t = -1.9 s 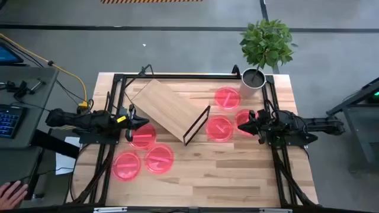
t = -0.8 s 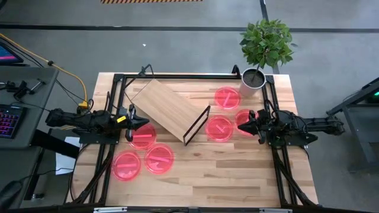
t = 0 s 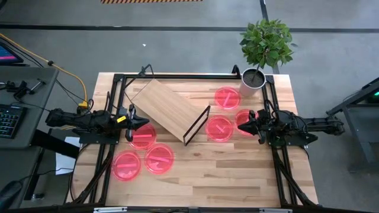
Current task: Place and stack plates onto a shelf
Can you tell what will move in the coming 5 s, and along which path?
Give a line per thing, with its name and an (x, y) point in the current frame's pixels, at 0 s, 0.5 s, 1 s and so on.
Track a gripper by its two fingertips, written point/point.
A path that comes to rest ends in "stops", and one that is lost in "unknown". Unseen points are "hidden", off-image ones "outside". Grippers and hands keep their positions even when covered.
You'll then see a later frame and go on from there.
pink translucent plate: (219, 128) (219, 128) (219, 128) (219, 128) (219, 128) (219, 128) (221, 131) (219, 139) (203, 120) (174, 80) (160, 87)
robot's right gripper: (238, 128)/(238, 128) (238, 128)/(238, 128) (242, 109)/(242, 109) (236, 133)/(236, 133) (231, 134)/(235, 136) (230, 132)/(232, 134) (233, 131)/(233, 131) (235, 144)/(235, 144) (215, 110)/(215, 110) (184, 71)/(184, 71) (169, 81)/(169, 81)

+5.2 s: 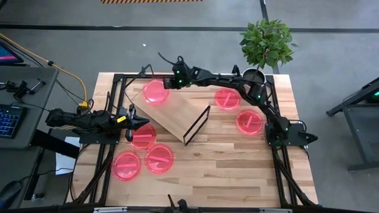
pink translucent plate: (159, 159) (159, 159) (159, 159) (159, 159) (159, 159) (159, 159) (159, 159) (159, 159) (159, 159) (159, 156) (160, 143)
robot's left gripper: (149, 121)/(149, 121) (149, 121)/(149, 121) (149, 121)/(149, 121) (149, 121)/(149, 121) (149, 121)/(149, 121) (144, 111)/(144, 111) (149, 142)/(149, 144) (145, 156)/(148, 157) (143, 154)/(146, 154) (146, 155)/(147, 156) (149, 155)/(149, 155)
robot's right gripper: (166, 86)/(166, 86) (164, 89)/(164, 89) (162, 85)/(166, 85) (176, 86)/(180, 83) (197, 108)/(200, 104) (215, 105)/(217, 101) (215, 106)/(218, 103) (217, 110)/(220, 106) stops

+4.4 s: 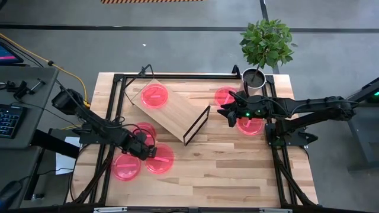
pink translucent plate: (159, 159) (160, 146) (160, 133) (170, 105) (178, 110) (181, 112) stops
robot's left gripper: (145, 155)/(148, 156) (149, 156)/(149, 156) (146, 131)/(146, 131) (157, 101)/(157, 101) (166, 115)/(166, 115) (169, 116)/(169, 116) (168, 115)/(170, 114) (164, 113)/(167, 113) (156, 145)/(159, 145) (147, 129)/(151, 132) (150, 143)/(154, 146)

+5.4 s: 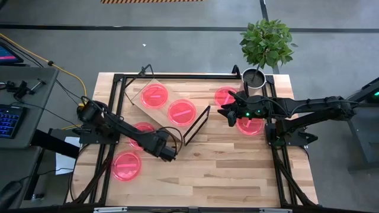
pink translucent plate: (142, 136) (142, 136) (141, 135) (141, 134) (139, 133) (142, 124) (150, 110) (158, 96) (156, 96) stops
robot's left gripper: (154, 143)/(158, 146) (152, 140)/(156, 143) (147, 140)/(150, 143) (149, 139)/(150, 139) (147, 141)/(147, 141) (154, 116)/(154, 116) (159, 102)/(159, 102) (162, 103)/(162, 103) (160, 102)/(160, 102) (158, 101)/(160, 105) (167, 105)/(170, 109)

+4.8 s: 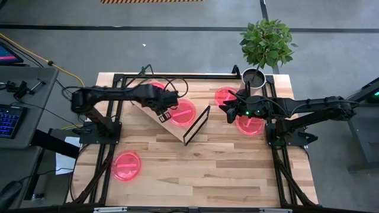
pink translucent plate: (227, 98) (227, 98) (227, 98) (226, 98) (223, 100) (218, 103) (217, 104) (217, 104) (213, 104) (213, 97) (207, 91)
robot's right gripper: (219, 106)/(223, 103) (231, 112)/(237, 111) (237, 104)/(241, 106) (235, 102)/(240, 104) (235, 102)/(235, 103) (232, 95)/(232, 95) (231, 99)/(231, 99) (222, 96)/(227, 98) (223, 99)/(224, 100) (225, 94)/(225, 94) (221, 83)/(221, 83)

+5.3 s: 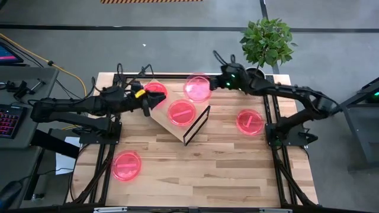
pink translucent plate: (198, 88) (183, 106) (182, 110) stops
pink translucent plate: (249, 122) (249, 122) (249, 122) (249, 122) (249, 122) (249, 122) (249, 122) (249, 122) (251, 125) (240, 120) (202, 103)
robot's left gripper: (164, 94)/(166, 96) (162, 84)/(162, 87) (162, 84)/(162, 87) (162, 84)/(162, 88) (163, 88)/(163, 91) (163, 88)/(163, 92) (163, 87)/(163, 91) (162, 85)/(163, 89) (160, 80)/(161, 84) (160, 80)/(161, 83) (154, 74)/(154, 77)
robot's right gripper: (208, 79)/(208, 79) (189, 92)/(189, 92) (187, 96)/(188, 96) (187, 95)/(191, 91) (212, 100)/(216, 93) (228, 115)/(233, 111) (237, 132)/(243, 128) (236, 132)/(243, 129) (242, 131)/(242, 131) (235, 125)/(235, 125) (202, 98)/(202, 98)

